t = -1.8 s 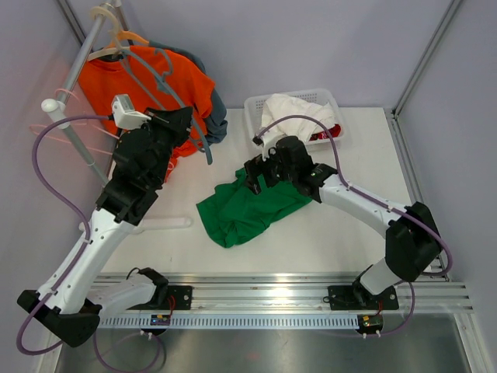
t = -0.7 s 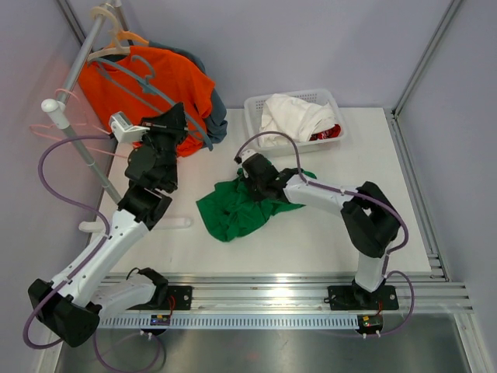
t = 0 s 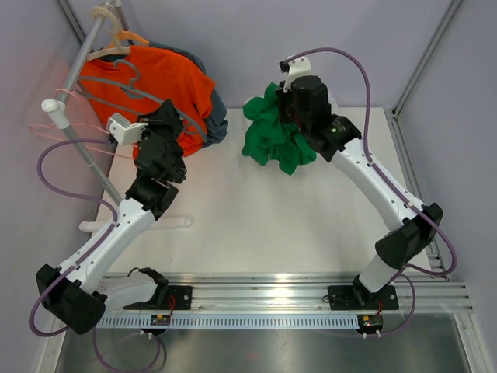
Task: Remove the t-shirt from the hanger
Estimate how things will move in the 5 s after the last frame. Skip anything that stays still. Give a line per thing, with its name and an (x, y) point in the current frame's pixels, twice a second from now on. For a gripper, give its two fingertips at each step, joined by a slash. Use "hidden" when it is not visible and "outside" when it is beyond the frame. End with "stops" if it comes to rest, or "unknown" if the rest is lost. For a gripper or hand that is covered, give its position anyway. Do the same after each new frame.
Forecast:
green t-shirt: (280, 131) (287, 123) (294, 115) (294, 115) (295, 117) stops
blue-grey hanger: (138, 101) (124, 97) (110, 94) (100, 94) (97, 100) (95, 105) (98, 109) (104, 108) (104, 104) stops
robot's left gripper: (167, 102)/(167, 101) (153, 93)/(153, 92) (141, 92)/(141, 91) (134, 91)/(134, 90) (127, 95)/(127, 94) (125, 97)/(125, 96) (122, 101)/(122, 98) (118, 109)/(119, 90) (122, 121)/(125, 101) (131, 119)/(137, 101) (152, 91)/(164, 75)
robot's right gripper: (282, 102)/(282, 102) (308, 12)/(308, 12) (311, 81)/(311, 81) (310, 116)/(310, 116) (304, 116)/(320, 120) (304, 108)/(324, 113) (304, 107)/(325, 112) (303, 107)/(325, 112) (303, 107)/(326, 112) (303, 104)/(325, 110) (300, 104)/(322, 109)

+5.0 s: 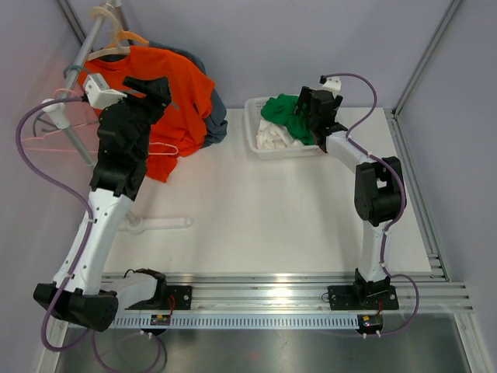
robot's left gripper: (152, 94)/(164, 78) (152, 50)/(163, 36) (162, 43)/(172, 30) (163, 50)/(173, 37) (170, 58)/(177, 48) (169, 62)/(169, 62) (160, 55)/(160, 55) (148, 44)/(148, 44) (146, 56)/(154, 44) (143, 47)/(155, 34) (143, 59)/(154, 45)
robot's right gripper: (300, 104)/(322, 109) (298, 108)/(321, 113) (293, 107)/(317, 110) (283, 93)/(307, 92) (281, 94)/(305, 92) (281, 94)/(305, 92) (275, 97)/(298, 93) (269, 98)/(292, 92) (269, 98)/(292, 93) (267, 101)/(289, 94) (259, 99)/(278, 89)

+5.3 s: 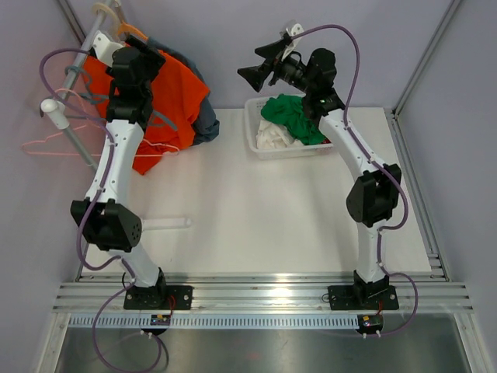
orange t-shirt: (148, 105) (149, 106) (147, 107) (145, 108) (142, 109) (140, 111) (138, 113) (138, 116) (138, 116) (138, 111) (140, 103)
robot's left gripper: (140, 67)/(152, 49) (125, 63)/(139, 44) (123, 67)/(136, 48) (127, 66)/(141, 48) (128, 64)/(141, 45) (133, 71)/(146, 55) (133, 72)/(140, 64) (133, 74)/(138, 69) (133, 72)/(133, 72) (130, 60)/(130, 60) (132, 54)/(132, 54)
robot's right gripper: (237, 72)/(253, 52) (205, 87)/(218, 69) (182, 94)/(193, 76) (188, 83)/(188, 82) (172, 112)/(172, 112) (167, 115)/(167, 115) (160, 125)/(160, 125) (160, 126)/(160, 126) (159, 137)/(164, 116) (164, 135)/(174, 104) (167, 130)/(179, 100)

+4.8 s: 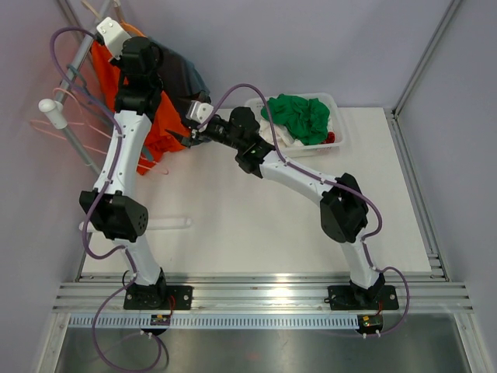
orange t-shirt: (140, 105) (139, 100) (139, 96) (145, 97) (154, 111) (172, 127) (200, 157) (219, 180) (230, 195) stops
beige hanger: (120, 57) (126, 51) (130, 48) (137, 51) (146, 61) (162, 76) (202, 117) (229, 151) (243, 176) stops
robot's left gripper: (133, 57)/(133, 56) (138, 56)/(138, 56) (137, 45)/(137, 45) (150, 59)/(150, 59) (159, 67)/(159, 67) (165, 85)/(165, 85) (182, 130)/(182, 130) (202, 172)/(202, 172) (211, 185)/(211, 185) stops
robot's right gripper: (166, 130)/(177, 99) (169, 130)/(181, 100) (172, 129)/(185, 98) (187, 123)/(202, 92) (232, 109)/(256, 79) (252, 96)/(280, 72) (259, 107)/(286, 85) (256, 143)/(272, 113) (244, 154)/(248, 127) (241, 162)/(242, 140) (243, 163)/(243, 156)

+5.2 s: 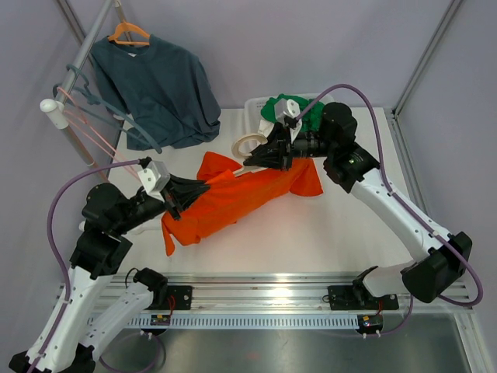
orange t-shirt: (232, 196) (241, 199) (235, 207) (233, 207) (231, 206) (221, 202) (217, 200) stops
beige hanger: (247, 173) (245, 179) (235, 189) (232, 190) (224, 192) (208, 184) (201, 180) (200, 180) (199, 180) (196, 178) (196, 177)
robot's left gripper: (210, 184)/(210, 184) (201, 167)/(218, 194) (212, 161)/(225, 181) (220, 167)/(222, 170) (218, 169)/(218, 169) (188, 156)/(188, 157) (186, 156)/(186, 156) (187, 156)/(187, 156) (185, 155)/(186, 155) (181, 153)/(181, 153) (182, 154)/(182, 154)
robot's right gripper: (244, 160)/(244, 160) (243, 164)/(243, 164) (233, 176)/(233, 176) (227, 180)/(227, 180) (228, 187)/(226, 159) (226, 150)/(242, 130) (228, 140)/(247, 130) (234, 134)/(238, 133) (226, 140)/(236, 134) (220, 144)/(232, 136) (221, 144)/(224, 142)

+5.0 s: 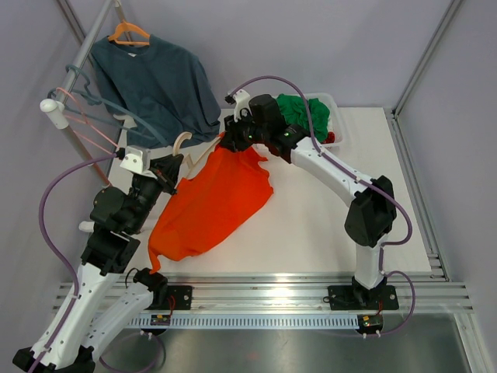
orange t-shirt: (213, 200) (213, 198) (215, 196) (212, 195) (208, 195) (205, 199) (204, 205) (210, 227) (218, 220) (222, 215) (243, 184)
beige hanger: (196, 177) (196, 176) (203, 172) (207, 157) (214, 139) (216, 134) (217, 129) (207, 128) (190, 134) (190, 141) (191, 142)
robot's left gripper: (182, 154)/(182, 154) (182, 154)/(182, 154) (187, 156)/(187, 156) (181, 132)/(181, 132) (190, 118)/(190, 118) (192, 115)/(193, 115) (189, 108)/(189, 108) (183, 107)/(183, 107) (155, 119)/(155, 119) (159, 124)/(160, 124) (161, 124)/(161, 124)
robot's right gripper: (220, 145)/(225, 142) (228, 140)/(228, 140) (249, 130)/(249, 130) (243, 151)/(243, 151) (217, 189)/(220, 170) (211, 192)/(213, 179) (191, 218)/(191, 218) (219, 241)/(219, 241) (215, 215)/(233, 199) (212, 224)/(227, 210) (257, 209)/(257, 209)

